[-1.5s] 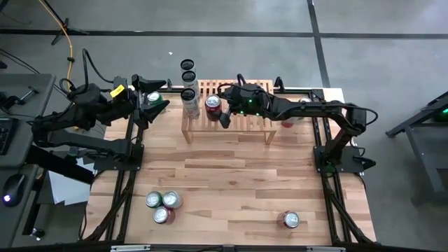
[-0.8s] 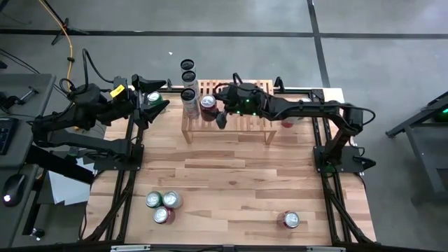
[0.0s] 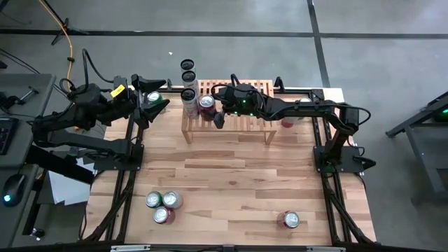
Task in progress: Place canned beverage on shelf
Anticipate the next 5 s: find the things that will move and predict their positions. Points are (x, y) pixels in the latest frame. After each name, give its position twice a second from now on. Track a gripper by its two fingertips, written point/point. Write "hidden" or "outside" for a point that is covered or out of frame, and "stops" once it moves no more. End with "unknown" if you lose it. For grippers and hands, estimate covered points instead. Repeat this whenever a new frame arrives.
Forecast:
robot's left gripper: (166, 81)/(170, 99) (166, 81)/(170, 99) (166, 81)/(170, 99) (167, 82)/(170, 99) (167, 82)/(170, 100) (167, 81)/(171, 100) (187, 118)/(191, 131) (166, 188)/(170, 209) (159, 203)/(158, 226) (162, 207)/(160, 229) (165, 209)/(166, 229)
robot's right gripper: (202, 109)/(208, 97) (207, 111)/(213, 97) (240, 114)/(246, 99) (267, 105)/(276, 90) (271, 103)/(280, 89) (271, 103)/(280, 89) (271, 103)/(280, 89) (264, 112)/(272, 99) (260, 120)/(269, 108) stops

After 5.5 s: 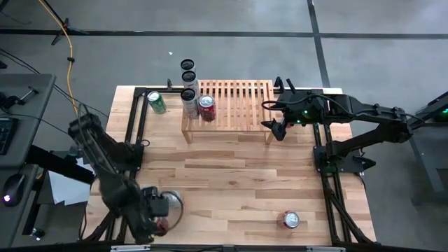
red soda can: (158, 224) (199, 178) (206, 170) (213, 162) (218, 160) (221, 161) (225, 164) (232, 171) (255, 162) (256, 150) (245, 122)
robot's left gripper: (159, 214)/(158, 230) (197, 166)/(194, 184) (214, 165)/(205, 180) (214, 161)/(202, 170) (220, 156)/(208, 165) (226, 157)/(215, 166) (229, 155)/(217, 164) (230, 150)/(218, 164) (208, 128)/(207, 151) (191, 101)/(203, 123) (205, 101)/(207, 116)
robot's right gripper: (262, 122)/(270, 108) (253, 142)/(252, 127) (237, 172)/(231, 157) (216, 165)/(214, 148) (215, 172)/(212, 156) (218, 178)/(214, 162) (221, 181)/(215, 166) (225, 180)/(219, 166) (255, 169)/(250, 155) (254, 159)/(249, 147) (242, 126)/(241, 114)

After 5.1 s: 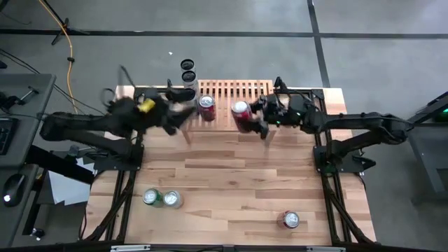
red soda can: (242, 116) (229, 93) (224, 89) (222, 93) (223, 95) (224, 96) (225, 97) (225, 97) (225, 97) (224, 97) (218, 91)
robot's left gripper: (195, 92)/(196, 107) (173, 80)/(173, 99) (169, 69)/(172, 86) (167, 66)/(173, 81) (171, 67)/(177, 82) stops
robot's right gripper: (237, 118)/(238, 107) (221, 88)/(225, 79) (217, 91)/(220, 83) (216, 95)/(219, 86) (215, 101)/(218, 90) (219, 97)/(221, 86) (225, 96)/(229, 83) (224, 94)/(230, 80) (220, 98)/(228, 84) (218, 99)/(225, 87) (214, 90)/(219, 79)

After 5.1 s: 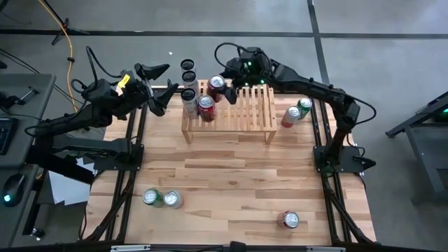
red soda can: (216, 89) (211, 92) (210, 93) (209, 94) stops
robot's left gripper: (170, 65)/(178, 83) (170, 65)/(178, 83) (169, 64)/(178, 82) (169, 64)/(178, 82) (169, 64)/(178, 82) (170, 65)/(179, 83) (169, 64)/(179, 82) (169, 64)/(179, 82) (170, 74)/(178, 92) (170, 87)/(172, 103) (160, 90)/(161, 106)
robot's right gripper: (213, 89)/(216, 78) (209, 94)/(209, 82) (208, 94)/(208, 83) (207, 93)/(207, 81) (211, 80)/(212, 69) (228, 93)/(228, 90) (218, 93)/(218, 93) (218, 94)/(218, 94) (234, 85)/(234, 85) (237, 82)/(237, 82) (232, 89)/(232, 89)

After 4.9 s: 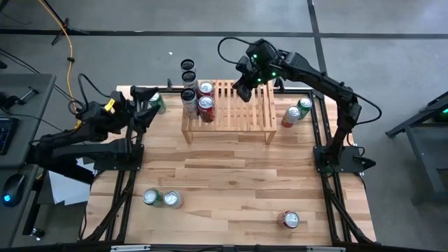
robot's left gripper: (160, 89)/(161, 105) (164, 90)/(165, 105) (168, 90)/(170, 100) (173, 89)/(175, 97) (183, 107)/(183, 125) (183, 118)/(179, 138) (194, 133)/(192, 152) (190, 127)/(191, 147) (189, 116)/(193, 133) stops
robot's right gripper: (233, 88)/(233, 88) (239, 98)/(239, 98) (266, 126)/(266, 126) (272, 136)/(272, 136) (261, 126)/(261, 126) (255, 127)/(255, 127) (258, 134)/(256, 128) (253, 152)/(252, 136) (283, 196)/(290, 182) (289, 224)/(304, 217) (282, 220)/(298, 217)

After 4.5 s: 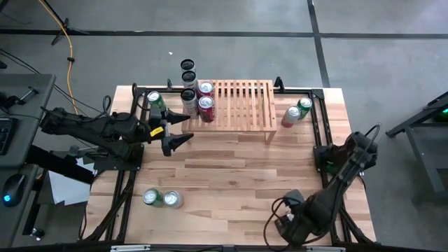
red soda can: (288, 220) (288, 218) (288, 216) hidden hidden hidden (284, 190) (270, 176) (240, 132) (232, 130) (224, 127)
robot's left gripper: (191, 117)/(194, 134) (192, 117)/(194, 133) (192, 115)/(194, 131) (192, 112)/(195, 127) (192, 112)/(195, 127) (191, 110)/(195, 124) (192, 110)/(196, 124) (196, 112)/(197, 130) (217, 115)/(218, 137) (227, 112)/(228, 133) (228, 114)/(229, 129)
robot's right gripper: (289, 224)/(304, 217) (282, 220)/(298, 217) (281, 215)/(297, 212) (296, 220)/(300, 204) (303, 211)/(303, 195) (301, 200)/(300, 185) (291, 200)/(292, 186) (271, 184)/(274, 170) (236, 137)/(242, 123) (223, 139)/(226, 124) (221, 139)/(224, 124)

